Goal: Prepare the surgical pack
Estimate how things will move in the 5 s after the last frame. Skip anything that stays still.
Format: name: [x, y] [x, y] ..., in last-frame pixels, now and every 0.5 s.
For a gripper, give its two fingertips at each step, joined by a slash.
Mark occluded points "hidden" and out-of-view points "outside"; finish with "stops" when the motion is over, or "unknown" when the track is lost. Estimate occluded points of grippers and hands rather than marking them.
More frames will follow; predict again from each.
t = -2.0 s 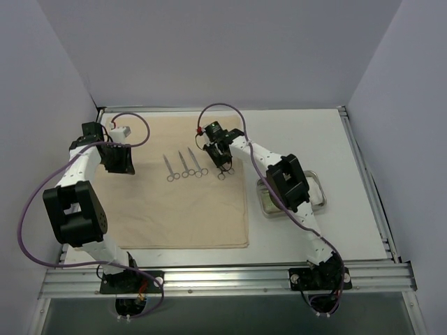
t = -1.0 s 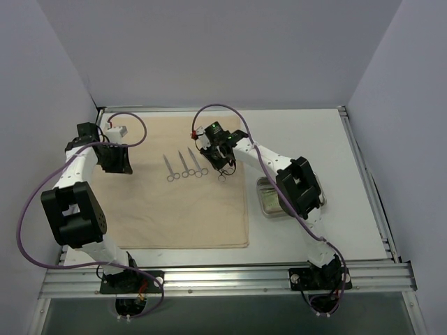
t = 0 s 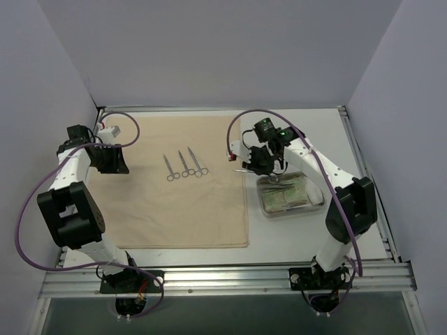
steel scissors: [259, 174] [280, 188] [288, 195] [289, 197] [289, 198] [289, 198] [289, 198] [289, 198] hidden [289, 198] [289, 198]
robot's left gripper: [123, 171]/[129, 171] [124, 170]/[130, 170] [124, 168]/[130, 168] [124, 168]/[130, 168] [124, 168]/[130, 168] [118, 168]/[125, 169] [94, 177]/[106, 177] [81, 187]/[91, 184] [92, 179]/[101, 176] [105, 177]/[115, 175] [106, 178]/[116, 176]
robot's right gripper: [257, 175]/[257, 171] [285, 190]/[286, 186] [292, 198]/[292, 194] [291, 194]/[290, 190] [292, 197]/[291, 188] [278, 169]/[279, 153] [231, 133]/[251, 108] [191, 131]/[213, 112] [184, 143]/[201, 133] [192, 163]/[200, 158] [192, 165]/[197, 162]

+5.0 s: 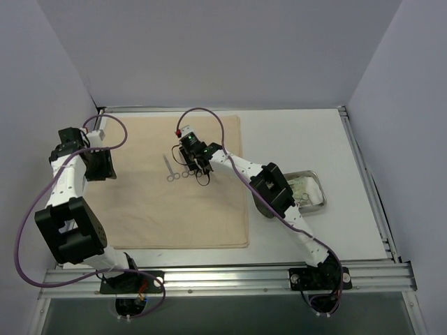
steel scissors: [198, 164] [199, 164] [200, 164] [205, 163] [221, 174] [221, 174] [221, 174] [221, 175] [221, 175] [218, 171] [238, 166]
robot's right gripper: [192, 165]/[197, 162] [193, 165]/[195, 163] [197, 165]/[199, 163] [201, 162]/[203, 160] [240, 140]/[241, 138] [218, 163]/[224, 156] [215, 172]/[220, 166] [218, 176]/[222, 171] [218, 176]/[220, 174] [215, 170]/[217, 168] [236, 167]/[237, 164]

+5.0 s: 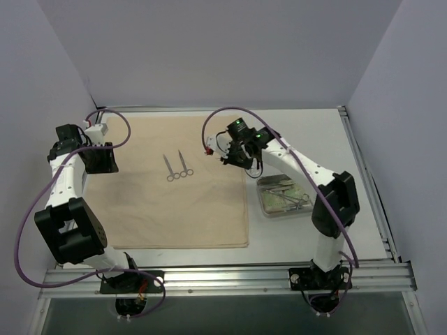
steel scissors: [240, 165] [281, 189] [285, 195] [287, 198] stops
robot's left gripper: [107, 170]/[118, 170] [108, 171]/[119, 170] [110, 171]/[120, 171] [110, 172]/[120, 171] [110, 172]/[120, 171] [99, 174]/[112, 174] [90, 173]/[104, 173] [93, 180]/[109, 180] [95, 181]/[111, 180] [98, 181]/[113, 180] [99, 182]/[114, 182]
robot's right gripper: [240, 166]/[241, 163] [284, 191]/[284, 189] [292, 201]/[291, 198] [290, 198]/[290, 195] [291, 195]/[289, 182] [244, 122]/[258, 101] [206, 102]/[230, 84] [192, 140]/[209, 124] [186, 164]/[200, 157] [181, 166]/[189, 163] [181, 166]/[184, 165]

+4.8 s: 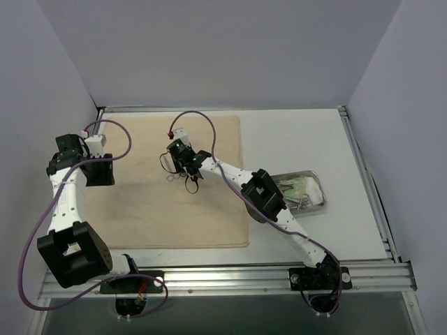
steel scissors: [185, 165] [185, 167] [189, 169] [203, 171] [233, 174] [273, 185] [290, 197] stops
robot's left gripper: [99, 183]/[114, 182] [100, 182]/[115, 182] [100, 182]/[115, 181] [102, 182]/[116, 181] [105, 180]/[119, 180] [108, 180]/[122, 180] [110, 181]/[123, 180] [111, 179]/[124, 179] [136, 166]/[148, 171] [165, 166]/[164, 175] [167, 165]/[163, 171]
robot's right gripper: [179, 166]/[186, 164] [181, 165]/[184, 165] [184, 165]/[186, 164] [195, 172]/[197, 170] [231, 165]/[232, 163] [271, 186]/[271, 183] [287, 201]/[287, 198] [288, 200]/[287, 195] [279, 173]/[282, 154] [254, 137]/[269, 129] [241, 159]/[255, 151]

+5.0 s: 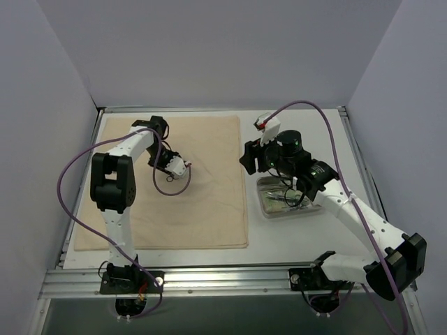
steel scissors: [170, 170] [170, 170] [170, 170] [170, 170] [170, 170] [170, 170] [173, 169] [197, 170] [256, 180] [286, 196] [289, 199]
robot's left gripper: [167, 166]/[163, 171] [170, 168]/[165, 173] [170, 166]/[166, 171] [172, 165]/[168, 170] [170, 167]/[166, 171] [168, 169]/[168, 169] [173, 170]/[173, 170] [189, 168]/[189, 168] [267, 181]/[267, 181] [290, 201]/[290, 201] [288, 196]/[288, 204]
robot's right gripper: [241, 159]/[254, 152] [228, 174]/[241, 165] [219, 183]/[231, 174] [221, 177]/[235, 168] [223, 177]/[237, 168] [223, 177]/[237, 168] [234, 166]/[250, 160] [262, 155]/[278, 154] [304, 140]/[322, 144] [310, 151]/[329, 155] [305, 153]/[328, 157]

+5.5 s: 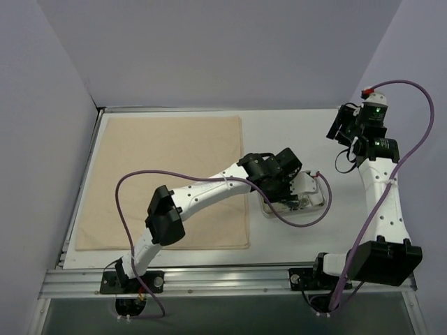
steel scissors: [289, 198] [289, 198] [289, 198] [289, 198] [289, 197] [285, 196] [280, 192] [269, 182] [241, 178] [205, 179] [183, 179]
steel scissors: [288, 200] [288, 200] [288, 200] [288, 200] [287, 199] [284, 198] [279, 194] [268, 184] [239, 180] [203, 181] [182, 182]
steel scissors: [288, 200] [288, 200] [288, 200] [288, 200] [288, 199] [285, 198] [279, 194] [269, 184] [240, 180] [204, 181] [182, 182]
steel scissors: [288, 201] [288, 201] [288, 201] [288, 201] [287, 201] [284, 199] [279, 196] [268, 185] [239, 182] [203, 183] [182, 184]
metal instrument tray: [291, 194] [291, 194] [291, 194] [291, 194] [291, 194] [289, 192] [283, 188] [271, 178] [242, 174] [205, 176] [182, 177]
robot's left gripper: [275, 188]/[276, 200] [231, 145]/[243, 168] [245, 176]/[261, 191] [251, 188]/[267, 195] [255, 186]/[268, 190] [256, 189]/[260, 191] [253, 186]/[255, 187] [243, 177]/[245, 178] [212, 174]/[214, 174] [166, 185]/[168, 185] [147, 189]/[150, 188]
robot's right gripper: [332, 131]/[349, 137] [323, 169]/[331, 172] [317, 175]/[325, 178] [316, 181]/[322, 184] [315, 180]/[320, 182] [311, 181]/[315, 182] [309, 181]/[312, 182] [298, 166]/[301, 167] [263, 161]/[266, 161] [214, 160]/[217, 160] [191, 157]/[194, 157]

